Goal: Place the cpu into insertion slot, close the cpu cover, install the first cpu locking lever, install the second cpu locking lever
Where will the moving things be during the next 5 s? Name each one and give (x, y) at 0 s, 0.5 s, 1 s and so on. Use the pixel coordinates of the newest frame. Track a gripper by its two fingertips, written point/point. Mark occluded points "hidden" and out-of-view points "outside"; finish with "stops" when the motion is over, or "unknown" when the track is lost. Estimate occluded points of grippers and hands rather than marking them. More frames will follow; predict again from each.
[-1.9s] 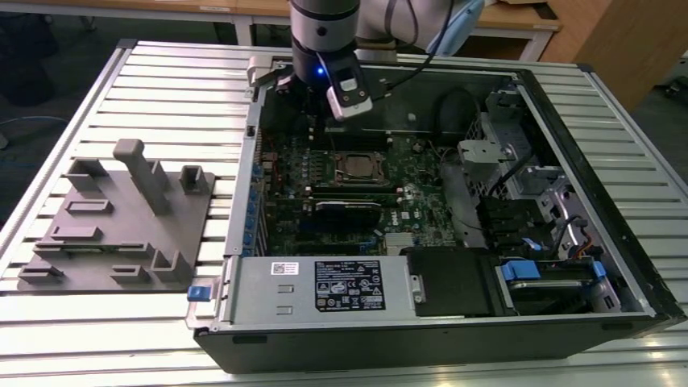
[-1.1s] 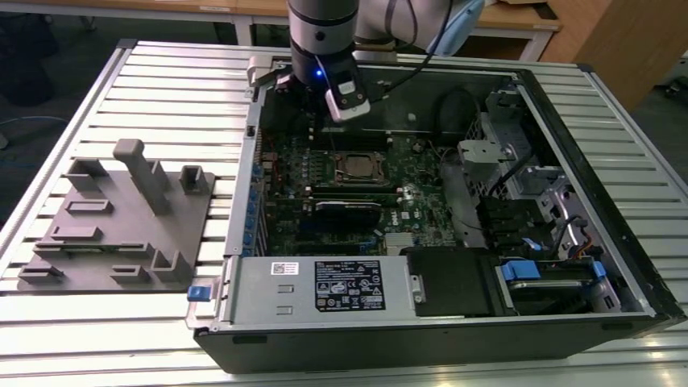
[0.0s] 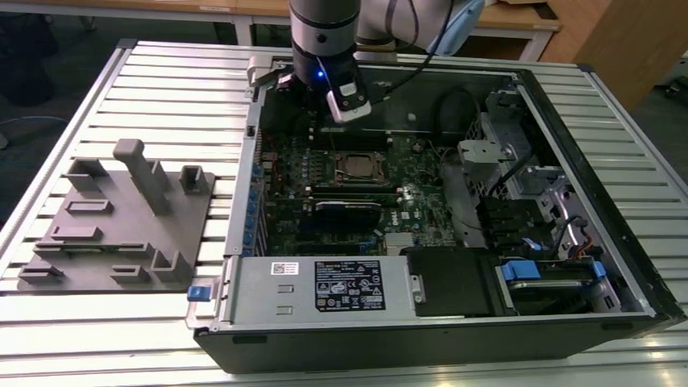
metal cpu locking lever: (331, 138) (335, 138) (341, 138) (349, 141) stops
gripper: (320, 131)/(320, 131) (327, 132)/(326, 132) (337, 132)/(337, 132) (344, 132)/(344, 132) stops

